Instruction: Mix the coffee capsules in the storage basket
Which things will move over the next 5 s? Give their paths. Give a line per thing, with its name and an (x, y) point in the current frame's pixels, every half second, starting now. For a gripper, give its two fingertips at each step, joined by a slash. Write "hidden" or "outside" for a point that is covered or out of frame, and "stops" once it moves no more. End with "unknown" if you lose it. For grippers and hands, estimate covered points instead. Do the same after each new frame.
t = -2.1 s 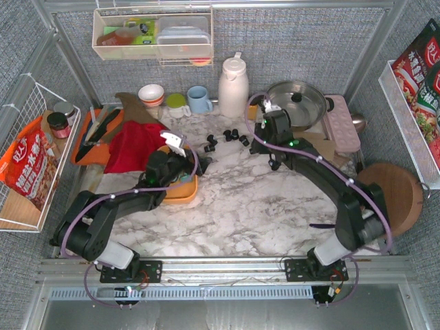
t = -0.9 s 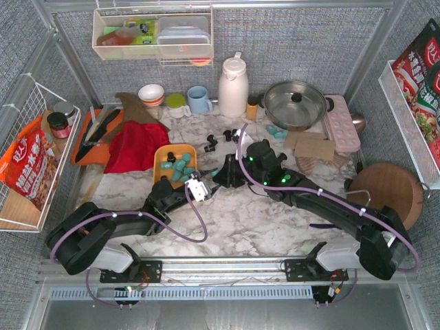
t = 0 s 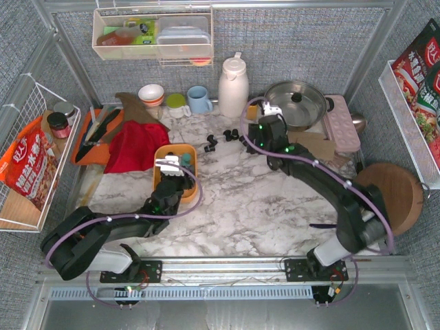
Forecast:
teal coffee capsule: hidden hidden (275, 136) (270, 137) (263, 138) hidden hidden (216, 175) (216, 175) (213, 174) (199, 155)
robot's left gripper: (180, 165)/(193, 165) (171, 171)/(190, 162) (170, 169)/(189, 160) (170, 168)/(189, 159) (171, 166)/(189, 158) (171, 165)/(189, 157) (198, 159)/(217, 170) (217, 166)/(229, 185) (216, 166)/(227, 183) (220, 172)/(225, 182) (200, 156)/(209, 162)
robot's right gripper: (250, 142)/(267, 142) (272, 131)/(289, 136) (270, 122)/(284, 129) (261, 130)/(276, 136) (260, 135)/(273, 137) (261, 138)/(270, 139) (243, 145)/(253, 145) (221, 170)/(227, 166) (214, 183)/(220, 179) (213, 184)/(222, 178) (230, 161)/(247, 157)

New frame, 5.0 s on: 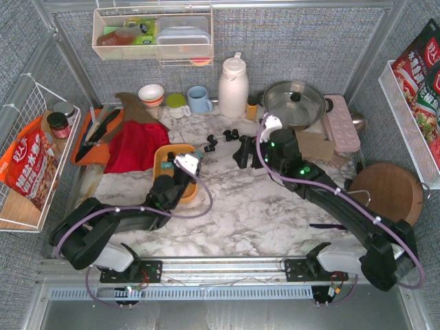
teal coffee capsule: (198, 154) hidden (188, 171) (188, 171) (188, 171) (188, 171) hidden hidden (188, 171) stops
teal coffee capsule: hidden hidden hidden (271, 129) hidden hidden hidden (240, 156) (224, 175) (219, 184) (217, 188)
robot's left gripper: (193, 153)/(202, 157) (166, 158)/(187, 156) (166, 152)/(187, 147) (167, 151)/(187, 146) (167, 151)/(187, 146) (167, 151)/(187, 146) (177, 149)/(198, 150) (203, 155)/(216, 174) (211, 166)/(218, 185) (218, 176)/(220, 188) (221, 181)/(223, 191)
robot's right gripper: (234, 155)/(253, 151) (261, 131)/(280, 135) (260, 120)/(278, 125) (262, 125)/(277, 127) (267, 128)/(275, 130) (265, 128)/(272, 128) (261, 132)/(268, 132) (242, 160)/(248, 157) (225, 179)/(228, 173) (222, 191)/(224, 185) (220, 193)/(222, 186)

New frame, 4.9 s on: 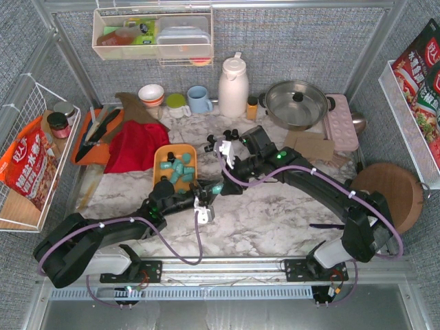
teal coffee capsule: (217, 188) hidden hidden hidden hidden hidden hidden hidden (186, 173) stops
black coffee capsule: hidden hidden hidden hidden hidden (281, 160) hidden hidden (215, 176) (215, 178) (214, 179)
robot's left gripper: (220, 181)/(222, 190) (222, 184)/(223, 190) (211, 168)/(214, 176) (177, 157)/(193, 159) (169, 154)/(191, 150) (171, 150)/(193, 148) (176, 149)/(198, 149) (203, 157)/(219, 174) (218, 167)/(229, 190) (216, 167)/(227, 190) (219, 172)/(225, 185)
robot's right gripper: (221, 193)/(222, 186) (220, 197)/(223, 183) (228, 183)/(239, 166) (269, 161)/(291, 162) (273, 153)/(288, 160) (277, 152)/(289, 159) (277, 152)/(284, 155) (243, 145)/(250, 145) (216, 174)/(221, 171) (213, 182)/(217, 178) (210, 185)/(216, 180)

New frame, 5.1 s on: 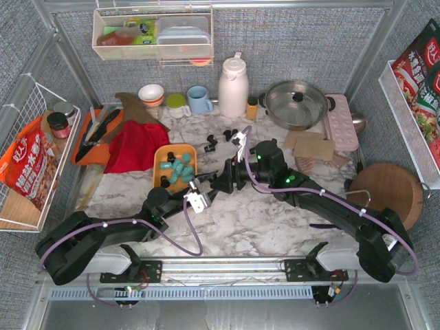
black coffee capsule: (213, 179) (205, 163) hidden hidden hidden hidden hidden (164, 168) (164, 168) (164, 168) hidden
black coffee capsule: hidden hidden hidden hidden hidden (272, 167) (247, 161) (225, 166) (220, 178) (219, 178) hidden
robot's left gripper: (219, 172)/(225, 185) (207, 162)/(216, 171) (172, 155)/(191, 152) (177, 150)/(198, 145) (174, 152)/(195, 146) (174, 150)/(196, 145) (198, 155)/(217, 162) (216, 164)/(230, 184) (218, 166)/(230, 187) (221, 171)/(228, 183) (193, 153)/(205, 157)
robot's right gripper: (211, 185)/(217, 179) (234, 172)/(247, 164) (273, 166)/(288, 167) (265, 154)/(275, 156) (266, 163)/(276, 164) (270, 164)/(276, 165) (243, 154)/(249, 154) (221, 167)/(225, 165) (217, 179)/(221, 177) (216, 179)/(223, 175) (251, 154)/(266, 153)

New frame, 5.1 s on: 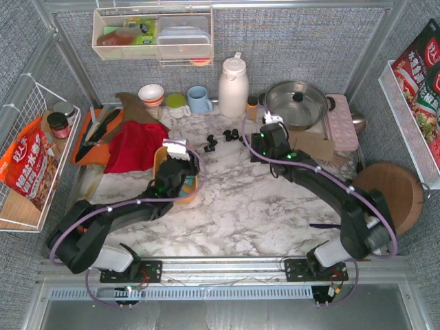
black coffee capsule: hidden hidden hidden hidden hidden hidden (232, 156) (221, 176) (217, 179) (212, 172) (203, 158)
robot's left gripper: (188, 152)/(200, 154) (176, 162)/(194, 154) (170, 155)/(190, 145) (169, 155)/(190, 146) (170, 154)/(190, 146) (190, 152)/(208, 152) (217, 166)/(227, 186) (218, 166)/(230, 188) (220, 167)/(230, 187) (219, 167)/(226, 180) (191, 151)/(203, 155)
robot's right gripper: (253, 152)/(269, 152) (251, 147)/(264, 152) (253, 145)/(262, 152) (254, 145)/(261, 151) (255, 152)/(262, 156) (249, 145)/(257, 147) (228, 156)/(235, 156) (217, 175)/(223, 173) (214, 178)/(219, 176) (215, 178)/(227, 172) (241, 158)/(258, 152)

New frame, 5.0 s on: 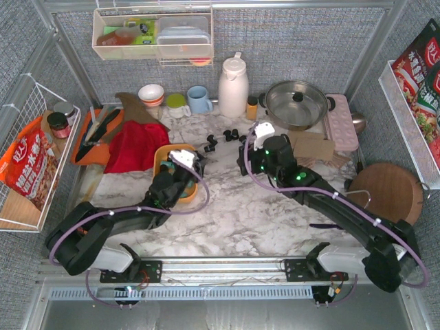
black coffee capsule: (203, 158) hidden (180, 179) hidden hidden hidden (180, 179) (180, 179) (180, 179) hidden hidden
black coffee capsule: (244, 140) hidden hidden hidden hidden (229, 162) (223, 170) (218, 172) (213, 168) hidden hidden
robot's left gripper: (195, 152)/(207, 157) (174, 160)/(191, 153) (168, 160)/(187, 150) (167, 159)/(187, 150) (175, 155)/(195, 150) (204, 159)/(221, 170) (217, 166)/(230, 187) (218, 166)/(230, 187) (218, 167)/(225, 178) (187, 152)/(199, 156) (173, 158)/(186, 155)
robot's right gripper: (238, 160)/(255, 153) (242, 139)/(254, 137) (238, 142)/(249, 139) (239, 142)/(248, 138) (242, 143)/(246, 142) (231, 156)/(235, 155) (222, 170)/(226, 168) (215, 177)/(219, 175) (214, 177)/(220, 173) (232, 148)/(244, 144) (234, 133)/(245, 130)

